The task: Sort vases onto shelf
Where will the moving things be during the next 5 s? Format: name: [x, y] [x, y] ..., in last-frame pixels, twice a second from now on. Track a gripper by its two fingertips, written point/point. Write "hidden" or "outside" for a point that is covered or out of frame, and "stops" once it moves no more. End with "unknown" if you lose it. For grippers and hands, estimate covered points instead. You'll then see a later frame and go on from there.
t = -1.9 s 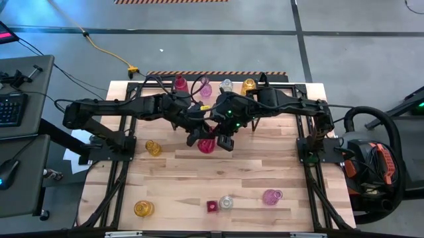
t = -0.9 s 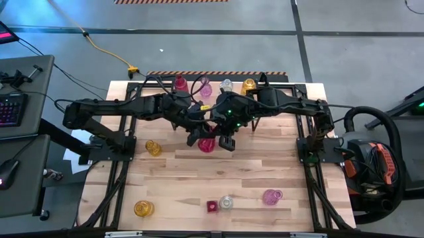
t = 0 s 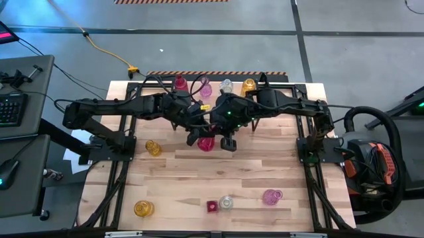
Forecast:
red glass vase: [207, 139] [205, 140] [196, 130] [187, 120] [181, 112] [181, 110] [182, 107] [182, 105] [182, 102] stops
robot's left gripper: [213, 133]/[213, 137] [212, 134]/[212, 139] [205, 124]/[206, 129] [188, 112]/[190, 116] [180, 104]/[184, 108] [181, 103]/[185, 106] [178, 98]/[182, 101] [179, 95]/[184, 98] [179, 93]/[185, 97] [180, 93]/[186, 97] [176, 91]/[183, 95]
robot's right gripper: [213, 131]/[213, 131] [213, 130]/[213, 130] [218, 128]/[218, 128] [225, 118]/[225, 118] stops

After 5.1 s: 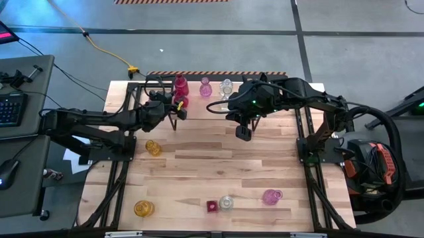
robot's right gripper: [226, 119]/[226, 119] [226, 119]/[226, 119] [226, 119]/[226, 119] [226, 119]/[226, 119] [228, 119]/[228, 119] [229, 120]/[229, 120] [229, 120]/[229, 120] [229, 120]/[229, 120] [229, 120]/[229, 120] [229, 120]/[229, 120] [239, 122]/[239, 122]

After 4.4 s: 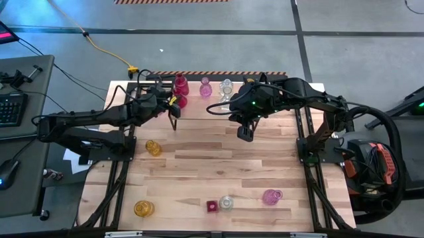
robot's right gripper: [229, 120]/[229, 120] [238, 122]/[238, 122] [249, 132]/[249, 132] [245, 140]/[245, 140] [250, 144]/[250, 144] stops

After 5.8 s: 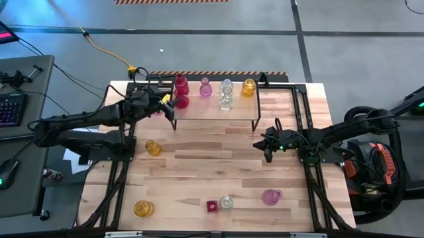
robot's left gripper: [172, 92]/[180, 99] [160, 94]/[166, 101] [145, 88]/[153, 97] [146, 87]/[154, 95] [145, 93]/[152, 100] [149, 96]/[155, 103] [151, 100]/[157, 107] [152, 99]/[158, 106] [152, 100]/[158, 107] [152, 102]/[156, 107] [151, 102]/[152, 103]

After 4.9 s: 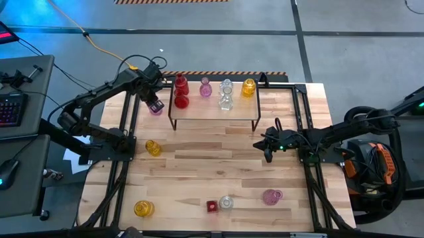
purple glass vase: [154, 106] [152, 107] [147, 106] [147, 104] [146, 101] [148, 99] [159, 100] [172, 102] [186, 104] [192, 103] [198, 102]
robot's left gripper: [151, 102]/[153, 103] [149, 102]/[149, 102] [142, 102]/[143, 102] [137, 105]/[137, 106] [134, 99]/[135, 100] [136, 95]/[136, 95] [145, 94]/[145, 94] [161, 98]/[162, 99] [184, 99]/[184, 99] [193, 97]/[193, 98] [198, 96]/[198, 97]

